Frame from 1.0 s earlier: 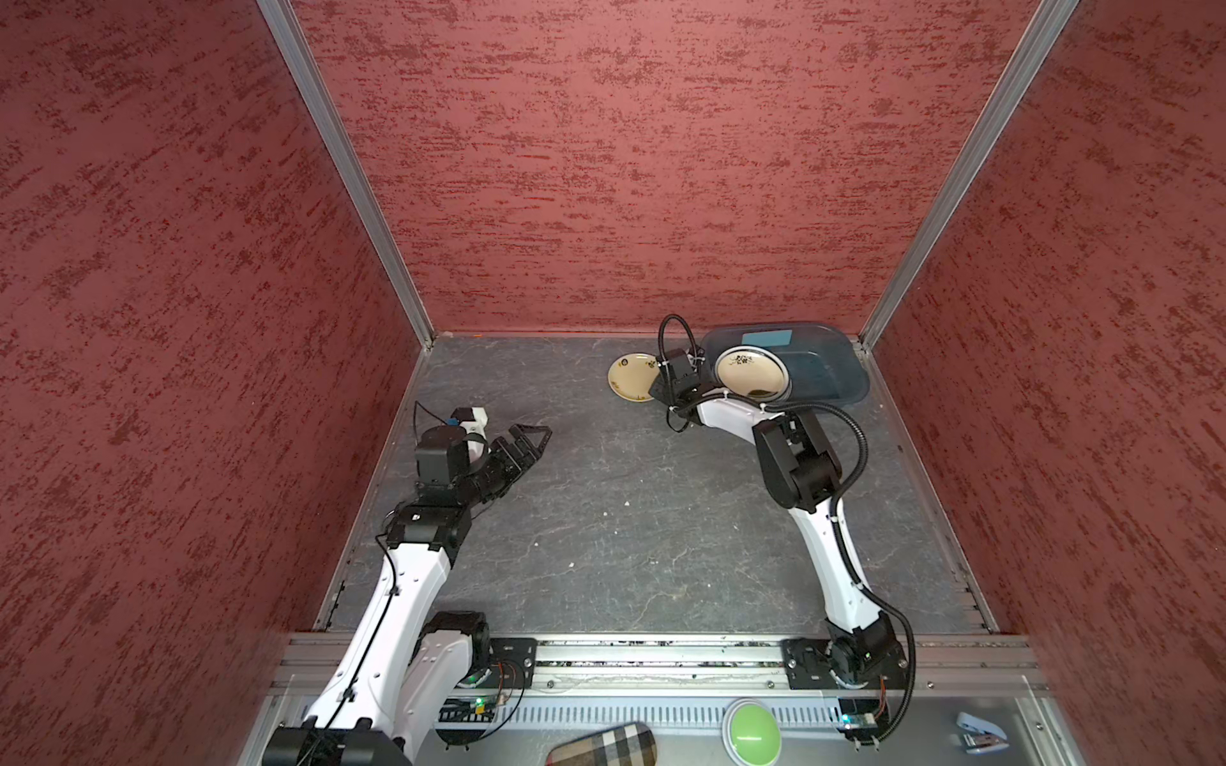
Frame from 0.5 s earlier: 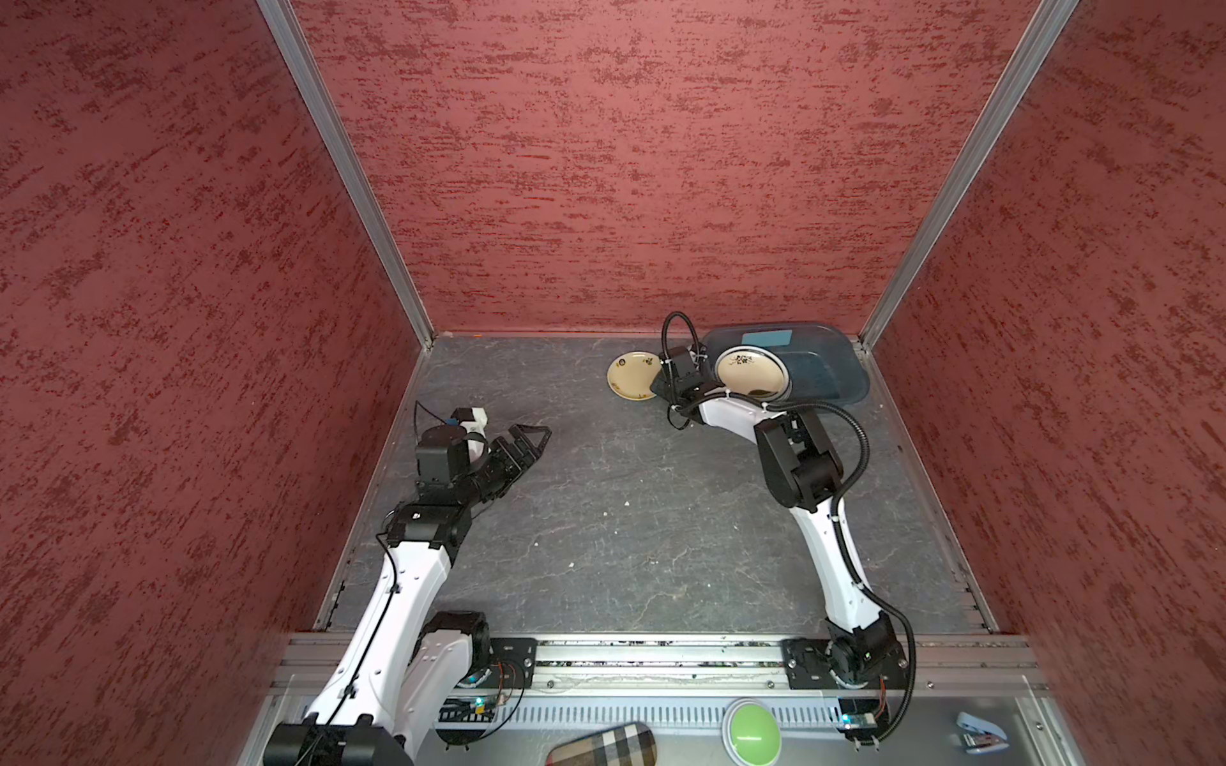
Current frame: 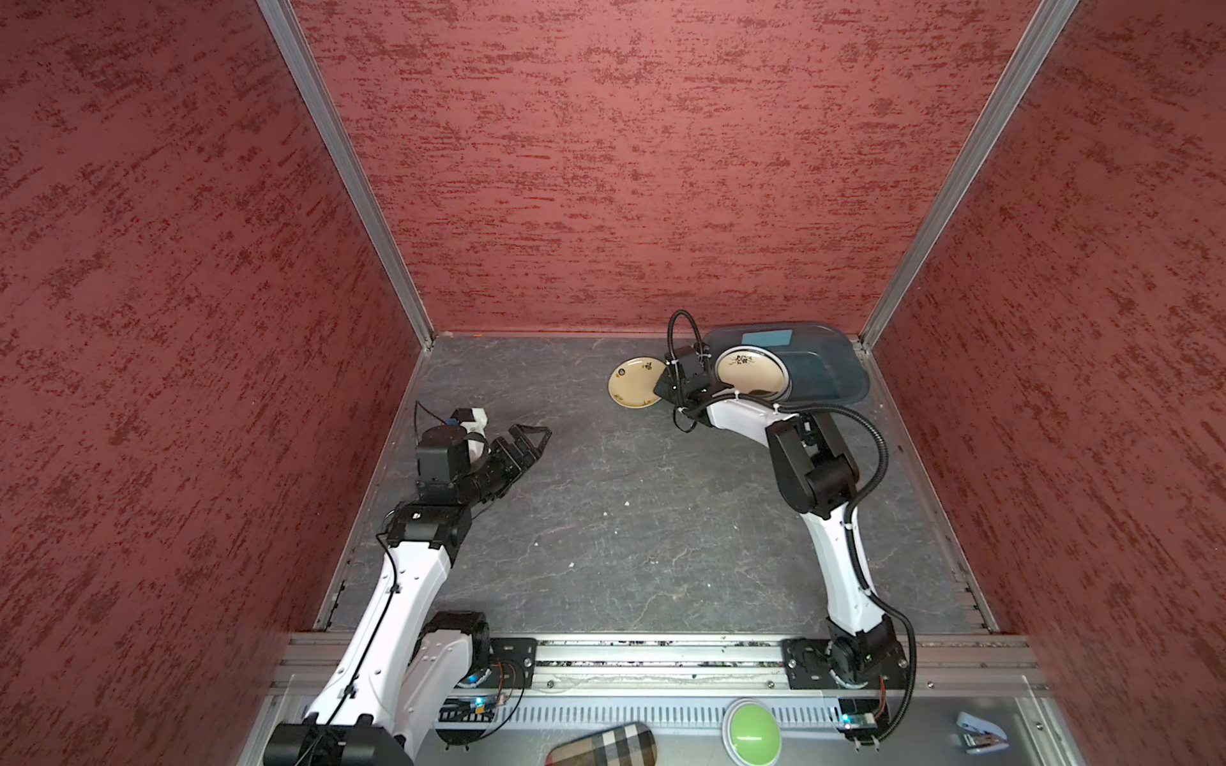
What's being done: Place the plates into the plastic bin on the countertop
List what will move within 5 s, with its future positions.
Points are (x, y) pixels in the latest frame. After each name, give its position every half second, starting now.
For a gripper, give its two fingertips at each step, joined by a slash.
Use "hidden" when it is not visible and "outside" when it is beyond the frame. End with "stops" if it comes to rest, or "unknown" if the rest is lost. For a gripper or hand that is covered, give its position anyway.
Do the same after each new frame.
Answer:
cream patterned plate: (638, 383) (646, 350) (720, 349) (762, 362) (753, 369) stops
robot's left gripper: (523, 459)/(548, 432) (524, 458)/(549, 431) (534, 444)/(556, 421) (581, 434)/(601, 422) (584, 429)/(606, 419) (583, 430)/(606, 418) (579, 428)/(605, 416) (531, 415)/(560, 397) (481, 433)/(524, 423) (477, 445)/(523, 441) (475, 421)/(521, 417)
robot's right gripper: (671, 382)/(672, 383) (682, 351)/(683, 352) (757, 356)/(759, 356) (794, 371)/(795, 372) (782, 382)/(783, 382) (780, 374)/(788, 384) (785, 363)/(806, 385) (837, 384)/(874, 413) (857, 435)/(904, 463) (846, 444)/(892, 470) (836, 419)/(881, 440)

